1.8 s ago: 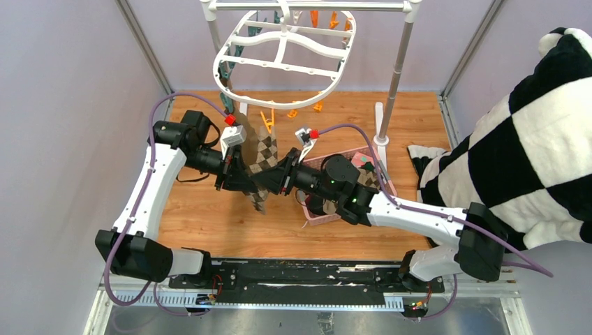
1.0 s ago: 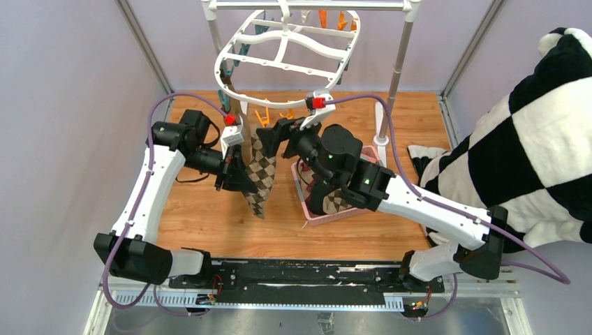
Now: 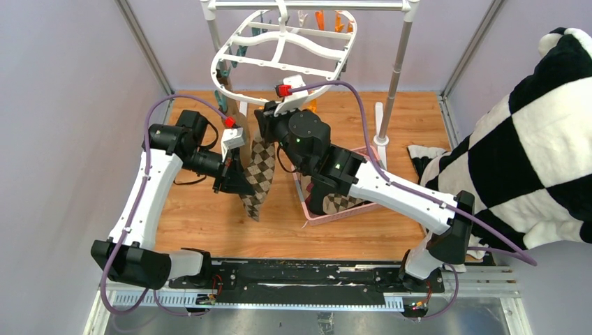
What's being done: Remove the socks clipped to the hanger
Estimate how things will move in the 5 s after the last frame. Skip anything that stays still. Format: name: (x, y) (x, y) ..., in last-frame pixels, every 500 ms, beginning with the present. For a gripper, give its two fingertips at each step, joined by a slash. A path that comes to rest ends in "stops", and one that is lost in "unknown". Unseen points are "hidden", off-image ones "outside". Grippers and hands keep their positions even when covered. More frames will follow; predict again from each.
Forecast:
brown argyle sock: (260, 175) (253, 184) (246, 192) (247, 201) (332, 188) (340, 189) (344, 189) (345, 188) (348, 186) (353, 182) (353, 182)
left gripper: (254, 194)/(253, 191) (252, 197)/(251, 193) (250, 200)/(249, 196) (252, 210)/(248, 185) (244, 220)/(245, 189) (241, 197)/(234, 169) (233, 174)/(220, 148) (224, 169)/(208, 140) (215, 167)/(197, 137) (203, 171)/(188, 140) (203, 177)/(187, 145)
right gripper: (256, 111)/(259, 118) (257, 140)/(255, 154) (257, 170)/(251, 189) (251, 188)/(252, 192) (311, 173)/(314, 176) (348, 167)/(350, 181) (349, 167)/(350, 182) (338, 167)/(338, 183) (320, 161)/(318, 184) (234, 155)/(246, 177) (238, 140)/(244, 149)

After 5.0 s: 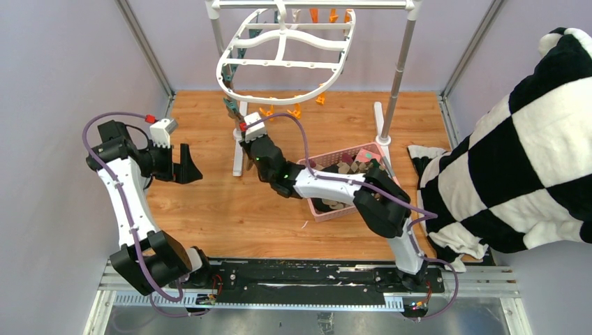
plain brown sock: (247, 143) (254, 160) (260, 178) (264, 182) (263, 178) (259, 173) (258, 172) (258, 173) (259, 178) (259, 187) (260, 196)
plain brown sock: (239, 122) (244, 127) (250, 132) (245, 133) (238, 129) (239, 127) (237, 127) stops
left gripper: (203, 177)/(187, 145) (221, 191)/(210, 163) (240, 204)/(234, 180) (250, 207)/(247, 192) (252, 201)/(250, 197) (250, 201)/(249, 197) (250, 202)/(249, 198) (249, 202)/(248, 198) (248, 205)/(247, 197) (246, 210)/(244, 195) (245, 216)/(242, 193)
right gripper: (240, 139)/(246, 148) (247, 163)/(251, 170) (253, 188)/(255, 191) (256, 196)/(258, 199) (260, 184)/(268, 194) (258, 153)/(277, 175) (244, 134)/(258, 157) (245, 122)/(253, 136) (249, 130)/(254, 137) (254, 155)/(257, 160) (258, 180)/(261, 184)

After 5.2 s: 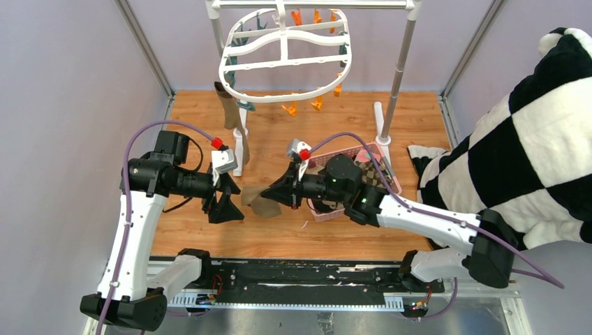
plain brown sock: (261, 201) (316, 186) (327, 182) stops
plain brown sock: (235, 123) (236, 123) (235, 117) (235, 120) (236, 121) (238, 119) (237, 122) (236, 121) (238, 127) (245, 143) (251, 159)
left gripper: (244, 218)/(240, 192) (243, 215)/(236, 186) (235, 199)/(225, 174) (229, 190)/(215, 164) (225, 185)/(208, 157) (222, 181)/(202, 152) (216, 178)/(194, 148) (213, 181)/(192, 152) (217, 184)/(199, 156) (228, 188)/(214, 163) (239, 191)/(230, 170)
right gripper: (261, 192)/(263, 195) (329, 176)/(332, 185) (334, 164)/(334, 182) (324, 166)/(330, 181) (320, 170)/(330, 181) (313, 163)/(321, 178) (270, 157)/(276, 177) (242, 148)/(248, 163) (239, 142)/(245, 150) (242, 159)/(246, 165) (244, 176)/(246, 180)

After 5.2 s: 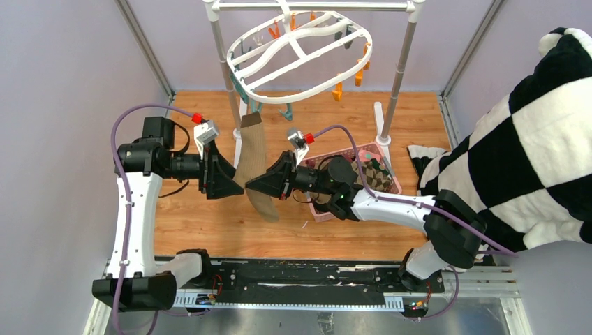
plain brown sock: (254, 167) (256, 165) (253, 159) (253, 158) (253, 159) (252, 161) (251, 164) (250, 166) (242, 203) stops
white oval clip hanger: (299, 56) (299, 56) (299, 56) (299, 54) (299, 55) (301, 54) (301, 54) (299, 54) (298, 57) (290, 55) (284, 57)
left gripper: (244, 192)/(238, 173) (245, 185)/(243, 181) (246, 187)/(244, 183) (247, 188)/(245, 184) (246, 189)/(245, 185) (246, 190)/(244, 186) (244, 192)/(242, 189) stops
right gripper: (245, 184)/(247, 187) (250, 186)/(252, 190) (256, 148)/(274, 171) (240, 118)/(251, 145) (239, 104)/(247, 132) (244, 99)/(250, 116) (246, 97)/(252, 106) (247, 96)/(253, 105) (248, 105)/(257, 133) (264, 153)/(257, 175) (256, 185)/(252, 193)

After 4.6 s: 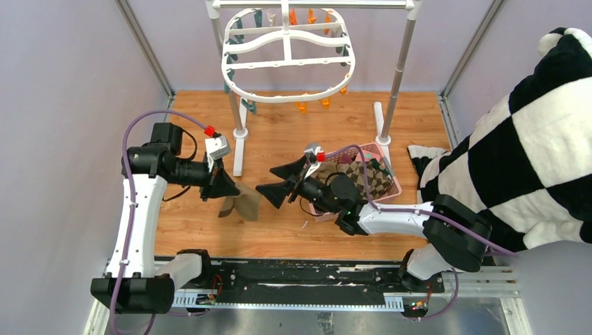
plain brown sock: (240, 202) (246, 200) (306, 183) (328, 180) (330, 181) (328, 178) stops
left gripper: (240, 193)/(239, 191) (240, 193)/(239, 191) (240, 202)/(234, 182) (236, 192)/(232, 163) (234, 182)/(232, 153) (233, 183)/(232, 154) (230, 183)/(231, 156) (226, 176)/(229, 149) (227, 178)/(229, 150) (229, 182)/(228, 158) (229, 180)/(226, 159)
right gripper: (270, 169)/(256, 188) (251, 191)/(251, 195) (315, 171)/(317, 175) (348, 165)/(346, 183) (347, 167)/(354, 184) (338, 170)/(349, 182) (330, 168)/(341, 179) (354, 157)/(356, 174) (392, 160)/(387, 182) (401, 161)/(395, 182) (394, 156)/(390, 176)

